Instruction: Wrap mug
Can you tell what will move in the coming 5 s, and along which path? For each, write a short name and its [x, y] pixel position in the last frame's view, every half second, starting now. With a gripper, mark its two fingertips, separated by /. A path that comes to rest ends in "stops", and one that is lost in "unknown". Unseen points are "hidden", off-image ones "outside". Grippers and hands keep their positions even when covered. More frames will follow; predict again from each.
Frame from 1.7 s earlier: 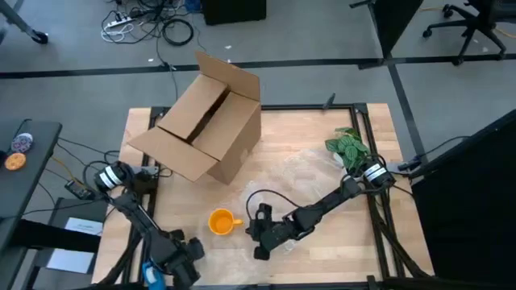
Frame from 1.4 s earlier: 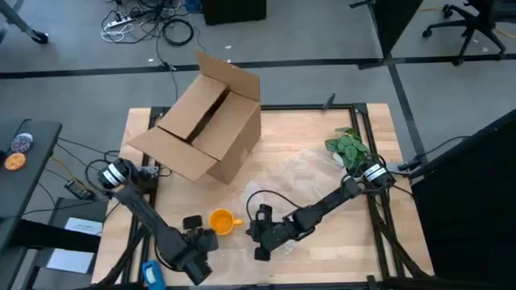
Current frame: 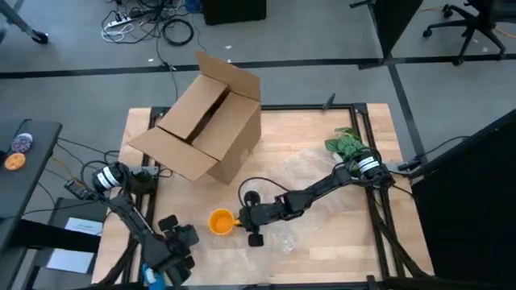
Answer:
orange mug: [223, 222] [219, 229] [220, 237] [220, 239] [220, 238] [223, 239] [225, 239] [222, 239] stops
left gripper: [188, 236]/[189, 238] [193, 223]/[194, 225] [176, 222]/[181, 230] [175, 221]/[179, 227] [180, 220]/[182, 223] [202, 227]/[204, 229] [222, 231]/[223, 233] [226, 236]/[226, 238] [211, 243]/[212, 245] [193, 248]/[194, 250] [192, 246]/[193, 248]
right gripper: [235, 220]/[235, 225] [233, 226]/[233, 231] [233, 232]/[233, 239] [233, 232]/[234, 243] [236, 235]/[237, 250] [243, 246]/[244, 257] [242, 243]/[243, 254] [235, 238]/[236, 248] [233, 234]/[234, 244] [234, 230]/[236, 240] [232, 229]/[235, 237]

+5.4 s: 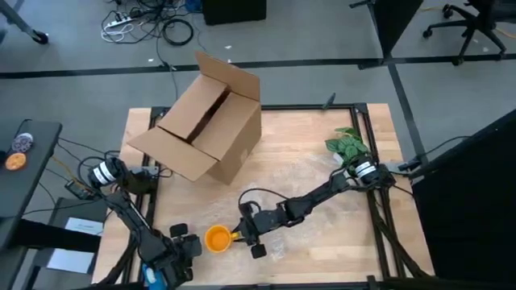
orange mug: [219, 238] [225, 235] [230, 231] [233, 228] stops
clear bubble wrap sheet: [265, 217] [262, 219] [259, 220] [259, 220] [259, 220] [260, 220] [266, 220] [275, 222] stops
left gripper: [192, 246]/[193, 248] [188, 246]/[189, 249] [183, 243]/[185, 248] [175, 226]/[180, 234] [175, 214]/[179, 220] [186, 217]/[187, 219] [215, 220]/[216, 222] [237, 218]/[237, 222] [242, 213]/[242, 224] [231, 213]/[232, 226] [216, 214]/[218, 226]
right gripper: [231, 233]/[233, 240] [238, 228]/[239, 235] [244, 224]/[245, 230] [247, 221]/[248, 229] [248, 223]/[249, 235] [250, 231]/[253, 246] [252, 230]/[253, 245] [249, 226]/[250, 241] [239, 216]/[239, 230] [238, 216]/[241, 230] [235, 217]/[239, 229]

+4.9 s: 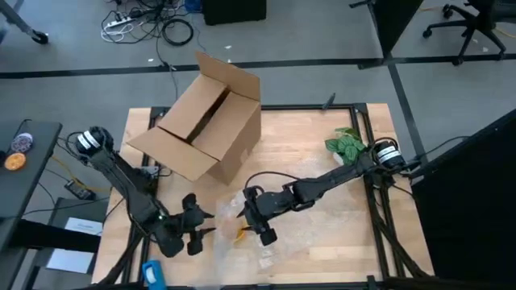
left gripper: [214, 216]/[216, 228] [223, 205]/[225, 217] [210, 209]/[212, 220] [219, 213]/[221, 223] [222, 212]/[223, 222] [221, 215]/[222, 225] [220, 220]/[220, 230] [219, 225]/[218, 235] [224, 221]/[223, 232] [230, 216]/[229, 226] [236, 211]/[235, 221]
right gripper: [236, 217]/[241, 230] [228, 218]/[233, 228] [230, 221]/[234, 228] [231, 222]/[236, 228] [231, 221]/[236, 227] [231, 222]/[235, 227] [229, 223]/[234, 228] [228, 224]/[233, 229] [228, 226]/[233, 231] stops

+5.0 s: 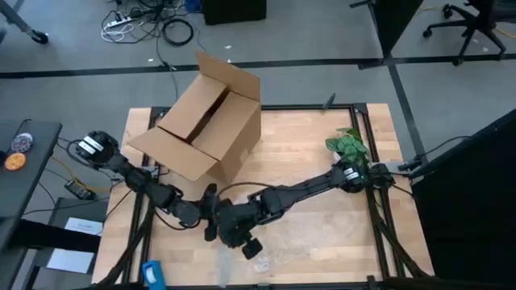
left gripper: [236, 211]/[235, 221] [227, 205]/[226, 217] [223, 212]/[222, 225] [227, 215]/[226, 229] [231, 209]/[230, 222] [224, 202]/[224, 216] [227, 210]/[226, 223] [227, 214]/[225, 227] stops

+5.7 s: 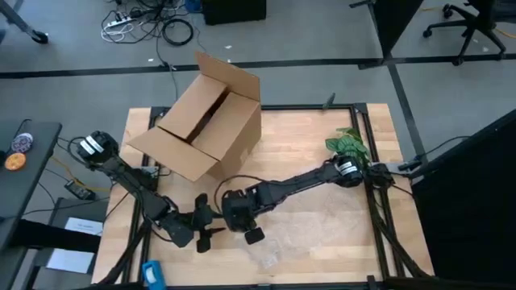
orange mug: [240, 224] [242, 223] [244, 222] [248, 220] [258, 215] [261, 215] [263, 214] [263, 214] [262, 213] stops
clear bubble wrap sheet: [285, 223] [286, 223] [286, 223] [288, 220] [296, 208] [298, 207] [300, 206] stops
left gripper: [224, 216]/[226, 229] [225, 215]/[227, 227] [226, 214]/[228, 226] [231, 213]/[232, 225] [246, 212]/[247, 224] [249, 210]/[250, 222] [251, 208]/[252, 221] [250, 213]/[250, 226] [249, 219]/[248, 233] [252, 222]/[252, 235] [256, 224]/[256, 237]
right gripper: [234, 223]/[239, 229] [234, 223]/[239, 228] [234, 222]/[239, 228] [237, 222]/[242, 227] [245, 218]/[249, 224] [247, 218]/[251, 224] [249, 218]/[253, 224] [250, 218]/[254, 224] [249, 216]/[253, 222] [249, 214]/[253, 220] [249, 211]/[252, 218]

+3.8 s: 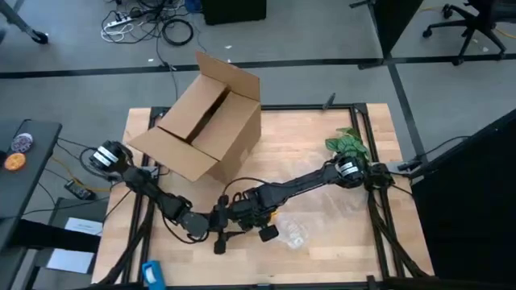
left gripper: [248, 218]/[246, 232] [251, 221]/[250, 234] [254, 223]/[254, 236] [255, 224]/[255, 237] [248, 226]/[248, 240] [244, 225]/[244, 239] [248, 222]/[248, 235] [252, 220]/[252, 232] [254, 217]/[254, 228] [256, 215]/[256, 225] [257, 213]/[258, 223]

